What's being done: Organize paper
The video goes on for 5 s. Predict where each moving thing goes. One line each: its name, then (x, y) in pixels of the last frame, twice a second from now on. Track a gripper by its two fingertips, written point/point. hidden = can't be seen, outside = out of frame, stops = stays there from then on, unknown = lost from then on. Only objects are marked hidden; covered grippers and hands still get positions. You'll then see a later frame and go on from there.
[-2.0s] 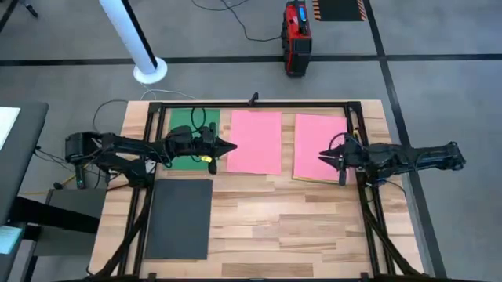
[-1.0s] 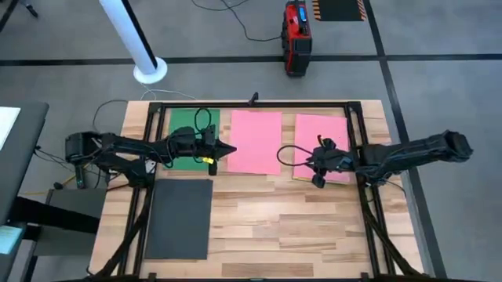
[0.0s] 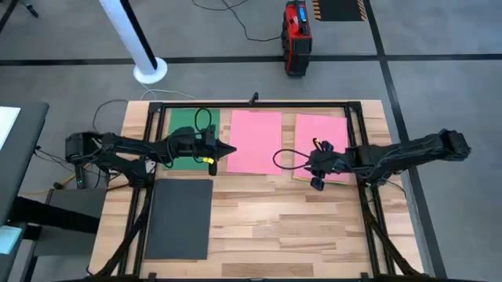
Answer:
right gripper: (304, 162)/(304, 168) (308, 167)/(307, 174) (308, 172)/(309, 180) (306, 173)/(307, 182) (303, 173)/(305, 181) stops

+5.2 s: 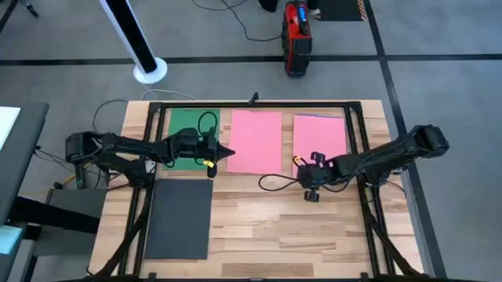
pink paper sheet: (320, 148) (320, 148) (316, 150) (307, 152) (296, 150) stops
left gripper: (236, 153)/(236, 151) (235, 154)/(235, 152) (235, 153)/(235, 152) (236, 152)/(236, 150) (237, 148)/(237, 146) (236, 151)/(236, 150) (236, 154)/(236, 153) (251, 164)/(251, 163) (268, 177)/(271, 173) (276, 184)/(281, 175) (278, 182)/(283, 172)
right gripper: (303, 176)/(304, 179) (301, 176)/(302, 179) (298, 177)/(298, 179) (289, 177)/(290, 180) (274, 167)/(274, 169) (261, 164)/(262, 172) (276, 164)/(276, 172) (293, 168)/(293, 172) (301, 156)/(301, 159) stops

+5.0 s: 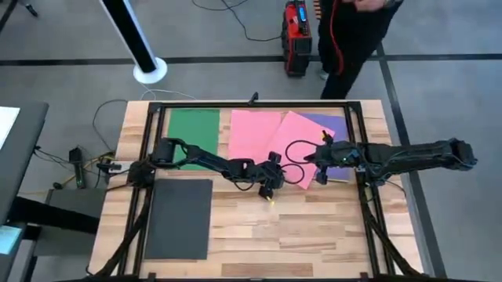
pink paper sheet: (295, 149) (293, 149) (286, 147) (278, 145) (271, 141) (260, 141) (256, 142) (253, 142) (250, 142) stops
pink paper stack: (255, 142) (254, 142) (250, 141) (246, 140) stops
left gripper: (278, 182)/(283, 172) (280, 178)/(282, 175) (272, 177)/(273, 174) (264, 175)/(265, 173) (260, 168)/(261, 165) (243, 168)/(244, 165) (236, 169)/(237, 167) stops
right gripper: (304, 157)/(304, 160) (304, 157)/(304, 160) (304, 157)/(304, 160) (304, 157)/(304, 160) (304, 156)/(304, 159) (304, 157)/(304, 160) (291, 151)/(292, 154) (283, 146)/(284, 150) (277, 143)/(278, 146) (276, 139)/(277, 142) (274, 135)/(275, 138)

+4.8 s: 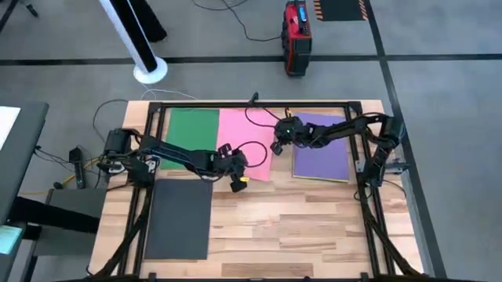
pink paper stack: (243, 140) (243, 140) (243, 140) (245, 141) (249, 142) stops
left gripper: (238, 171)/(238, 168) (237, 170)/(238, 168) (236, 168)/(237, 166) (237, 171)/(239, 165) (236, 174)/(240, 166) (238, 178)/(243, 169) (248, 183)/(251, 178) (254, 185)/(256, 182) stops
right gripper: (275, 136)/(276, 139) (272, 133)/(273, 136) (271, 127)/(271, 130) (265, 136)/(266, 139) (268, 135)/(269, 138) (274, 137)/(275, 140) (287, 157)/(288, 162) (295, 170)/(296, 176) (295, 170)/(296, 178) stops

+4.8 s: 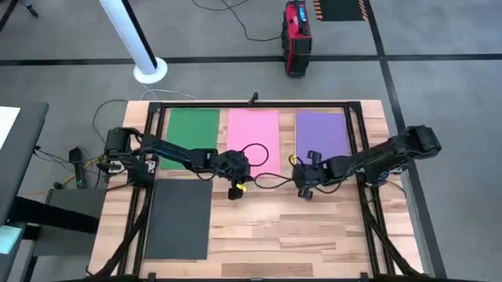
purple paper sheet: (322, 144) (322, 144) (322, 144) (322, 144) (322, 145) (321, 156) (319, 166) (322, 192) (323, 213) (323, 219) (324, 220)
right gripper: (297, 171)/(300, 179) (297, 169)/(300, 178) (297, 170)/(299, 176) (297, 172)/(299, 175) (297, 174)/(298, 176) (297, 183)/(298, 185) (296, 192)/(297, 194) (301, 217)/(303, 219) (303, 236)/(305, 238) (303, 242)/(304, 244) (306, 240)/(307, 242)

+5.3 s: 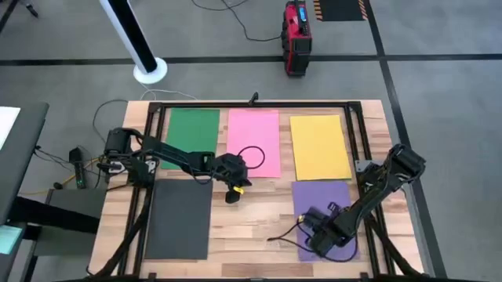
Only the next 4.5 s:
purple paper sheet: (324, 220) (329, 222) (333, 224) stops
right gripper: (308, 238)/(310, 240) (313, 240)/(315, 242) (317, 243)/(319, 245) (318, 240)/(320, 243) (309, 211)/(311, 215) (305, 186)/(308, 193) (304, 177)/(306, 186) (303, 177)/(306, 185) (302, 175)/(304, 182) (301, 175)/(302, 179)

